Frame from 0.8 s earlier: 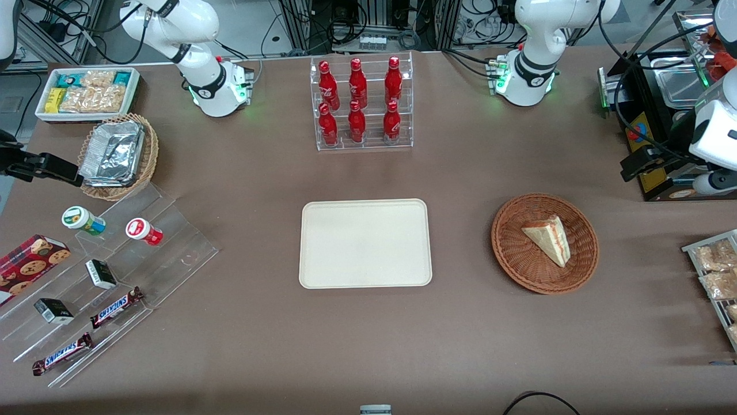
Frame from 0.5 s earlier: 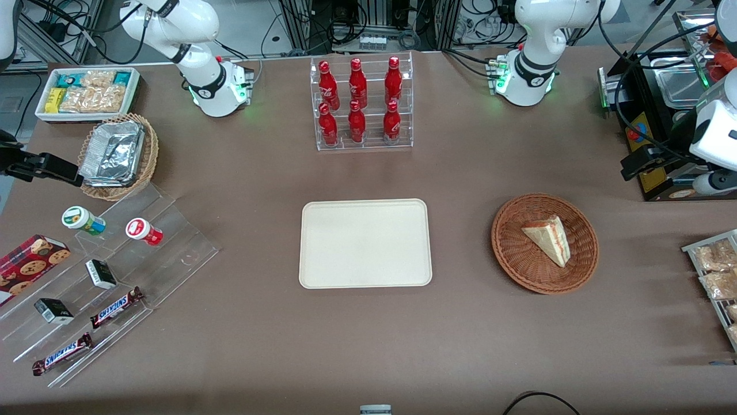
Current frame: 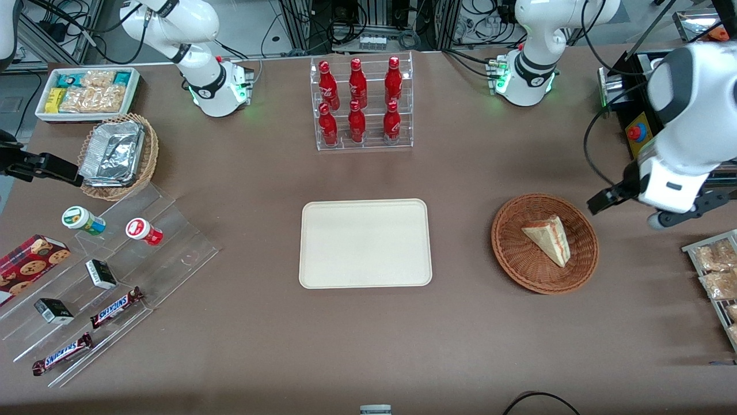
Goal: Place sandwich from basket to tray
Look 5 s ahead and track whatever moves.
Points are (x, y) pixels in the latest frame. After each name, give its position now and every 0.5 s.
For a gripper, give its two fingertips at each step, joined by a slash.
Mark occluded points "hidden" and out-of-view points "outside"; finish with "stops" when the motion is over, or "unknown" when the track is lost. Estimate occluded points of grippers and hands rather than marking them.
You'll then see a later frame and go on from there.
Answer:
triangular sandwich: (549, 239) (549, 239) (549, 239) (549, 239) (547, 240) (538, 248) (494, 248) (422, 240) (393, 245) (389, 249) (389, 249)
gripper: (594, 210)/(630, 195) (566, 227)/(591, 207) (545, 238)/(569, 218) (538, 238)/(562, 219) (541, 233)/(552, 223) (550, 234)/(555, 230) (491, 227)/(498, 225) (420, 220)/(426, 220) (390, 227)/(396, 227) (388, 236)/(394, 236) (389, 236)/(395, 236)

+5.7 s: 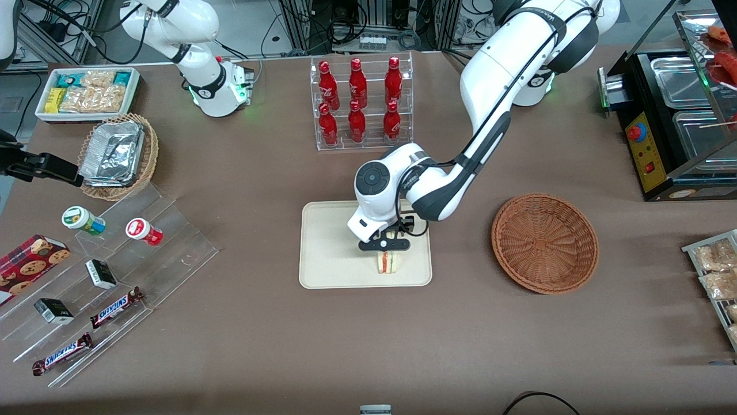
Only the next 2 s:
gripper: (380, 235)/(401, 234) (377, 242)/(408, 239) (410, 264)/(442, 258) (469, 273)/(505, 265) (526, 243)/(567, 239)

